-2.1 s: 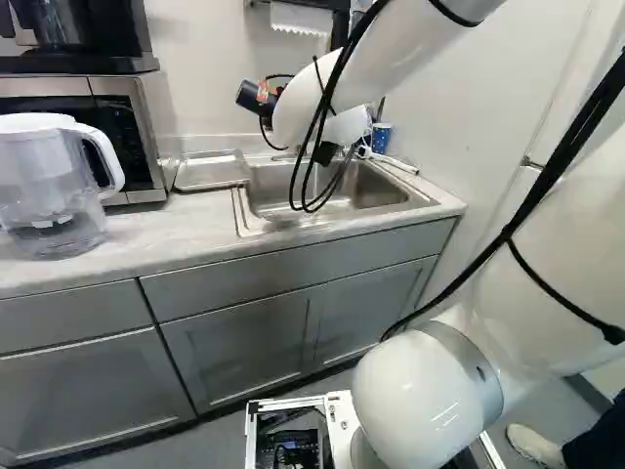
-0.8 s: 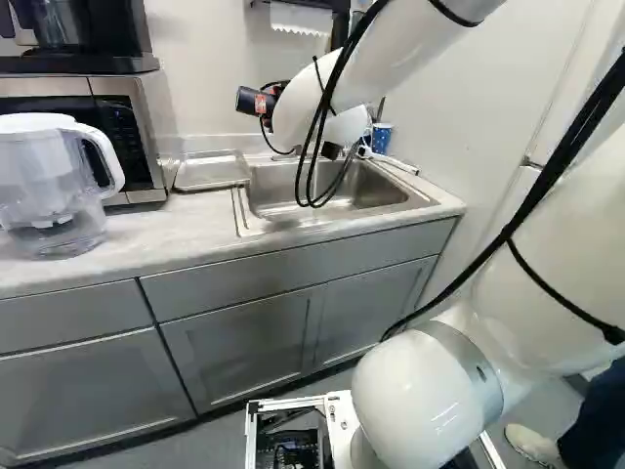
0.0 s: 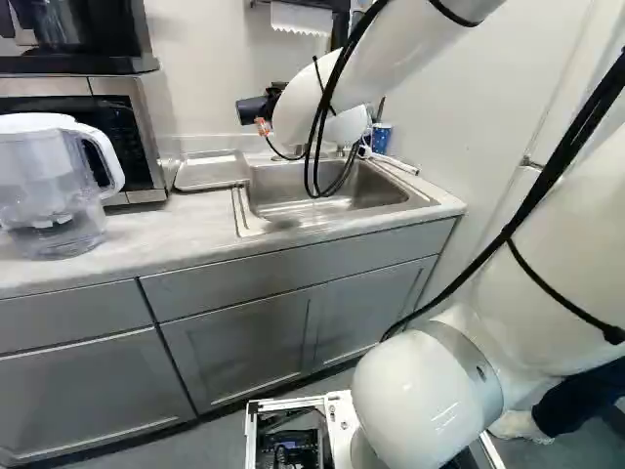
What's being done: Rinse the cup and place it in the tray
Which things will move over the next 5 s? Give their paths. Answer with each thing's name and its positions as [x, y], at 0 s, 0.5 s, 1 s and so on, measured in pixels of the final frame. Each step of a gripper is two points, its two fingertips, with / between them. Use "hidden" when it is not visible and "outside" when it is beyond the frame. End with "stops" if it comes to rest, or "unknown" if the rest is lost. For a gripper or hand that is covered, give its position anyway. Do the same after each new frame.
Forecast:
dark blue cup: [264, 108] [265, 110] [266, 112] [267, 112] [270, 112] [272, 112] [269, 111] [255, 110] [240, 112] [229, 119] [218, 128]
black robot gripper: [275, 122]/[270, 92] [278, 121]/[267, 94] [282, 118]/[263, 96] [284, 114]/[260, 99] [286, 110]/[258, 102] [288, 106]/[258, 106] [285, 106]/[255, 107] [271, 104]/[241, 105] [256, 107]/[226, 108] [244, 114]/[214, 115] [233, 123]/[204, 124]

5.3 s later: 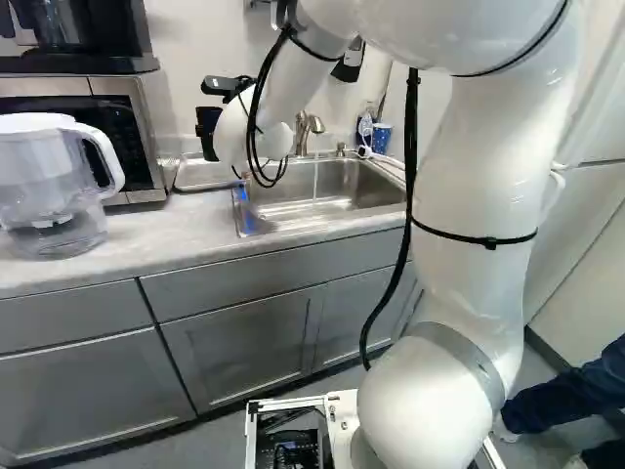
dark blue cup: [211, 133] [213, 142] [216, 148] stops
black robot gripper: [227, 128]/[197, 129] [229, 137]/[199, 138] [232, 143]/[202, 145] [232, 145]/[203, 147] [234, 145]/[201, 147] [241, 145]/[195, 148] [248, 139]/[191, 141] [251, 130]/[190, 131] [252, 123]/[190, 122] [258, 117]/[197, 116] [268, 109]/[207, 108]

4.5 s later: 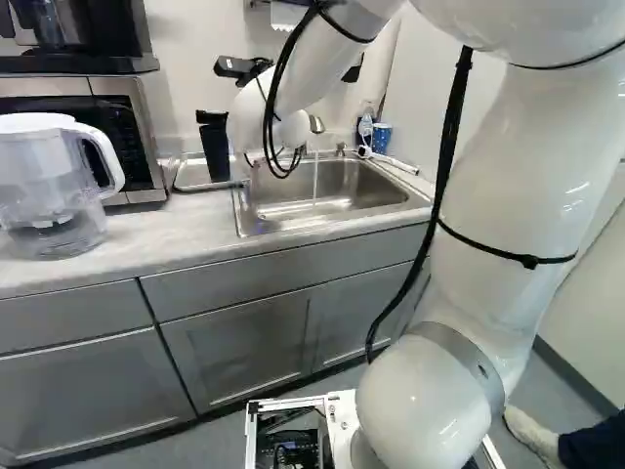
black robot gripper: [258, 117]/[197, 116] [268, 109]/[207, 108] [280, 101]/[219, 100] [294, 94]/[233, 93] [306, 86]/[246, 86] [313, 80]/[255, 77] [313, 81]/[258, 78] [310, 84]/[256, 81] [309, 87]/[256, 84] [309, 90]/[257, 87] [312, 93]/[258, 90]

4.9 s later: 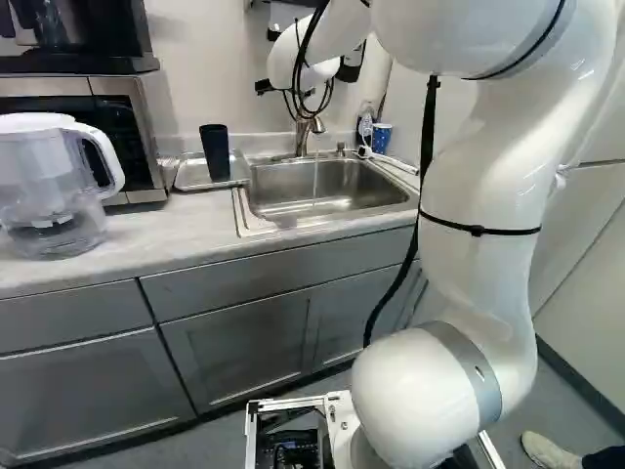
black robot gripper: [311, 93]/[258, 90] [313, 96]/[259, 93] [318, 98]/[262, 97] [327, 101]/[271, 100] [339, 104]/[284, 103] [349, 119]/[295, 119] [359, 135]/[307, 136] [363, 150]/[312, 151] [367, 165]/[318, 167] stops

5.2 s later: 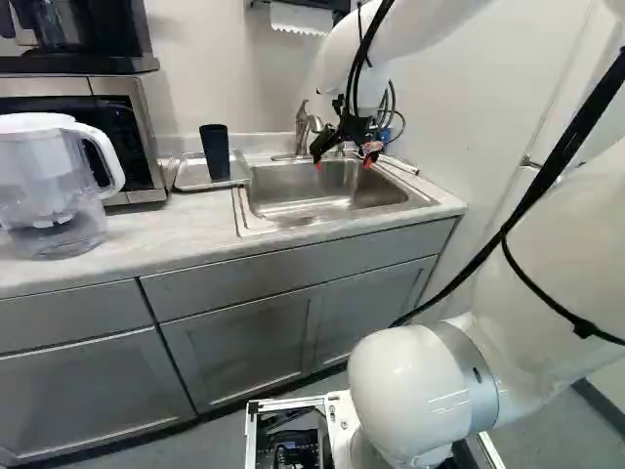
dark blue cup: [216, 151] [217, 149] [220, 145] [224, 141] [228, 137] [235, 133] [244, 131] [252, 129] stops
metal faucet handle: [302, 108] [302, 107] [301, 106] [300, 104] [300, 102] [304, 102] [310, 102] [316, 102] stops

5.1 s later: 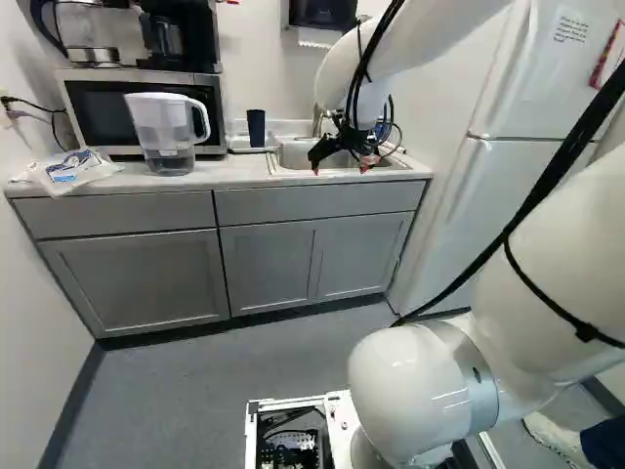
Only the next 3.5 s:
black robot gripper: [362, 173]/[316, 175] [359, 179]/[313, 181] [358, 184]/[311, 187] [362, 191]/[310, 196] [366, 200]/[310, 203] [371, 209]/[312, 210] [375, 214]/[315, 214] [377, 217]/[316, 216]

